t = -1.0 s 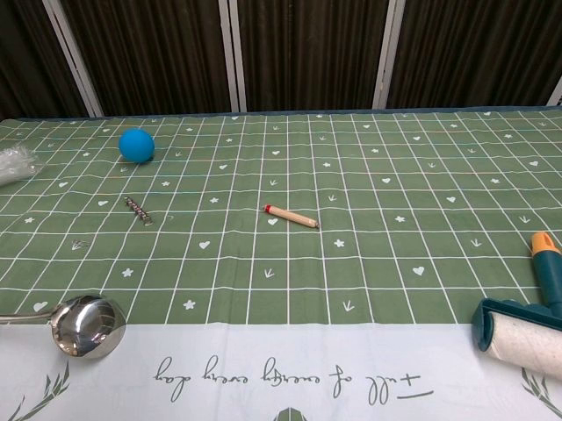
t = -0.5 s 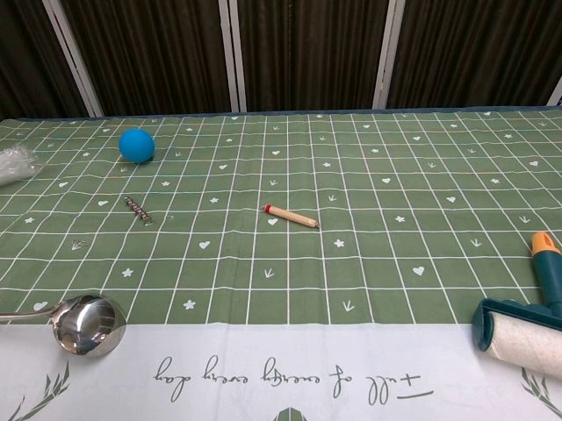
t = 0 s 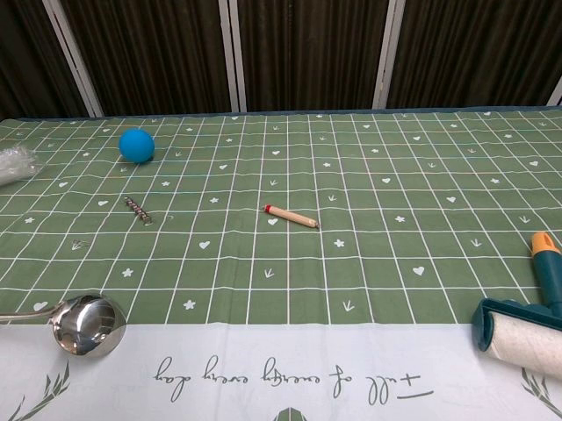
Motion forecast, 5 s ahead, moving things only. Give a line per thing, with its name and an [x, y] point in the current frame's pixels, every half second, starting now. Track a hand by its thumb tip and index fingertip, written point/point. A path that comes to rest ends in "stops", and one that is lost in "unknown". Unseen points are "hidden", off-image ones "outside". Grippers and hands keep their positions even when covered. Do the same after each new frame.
metallic bead stick: [138, 210] [138, 210] [138, 210] [138, 210] [138, 210] [138, 210] [138, 210] [131, 210] [125, 163] [84, 168] [65, 188]
five-fingered robot hand: outside outside [17, 162]/[29, 130] [65, 186]/[82, 167] [106, 200]/[117, 184] [123, 204]/[133, 193] [128, 206]/[133, 198] [122, 205]/[126, 196] [118, 153]/[123, 145] [84, 154]/[91, 146] [64, 175]/[71, 167]

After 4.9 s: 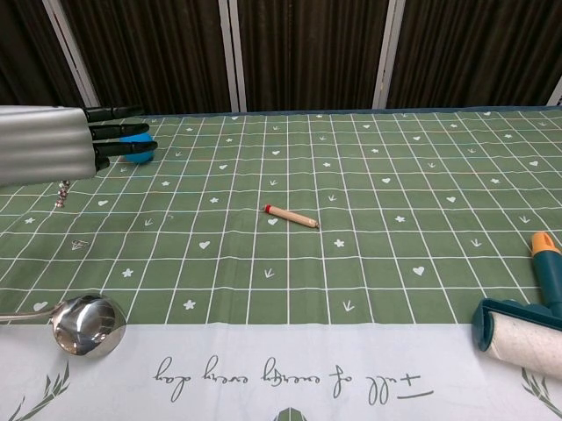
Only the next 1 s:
metallic bead stick: [65, 185] [64, 198] [74, 210]
five-fingered robot hand: [64, 172]/[71, 164] [65, 186]/[72, 178] [72, 198]/[79, 190]

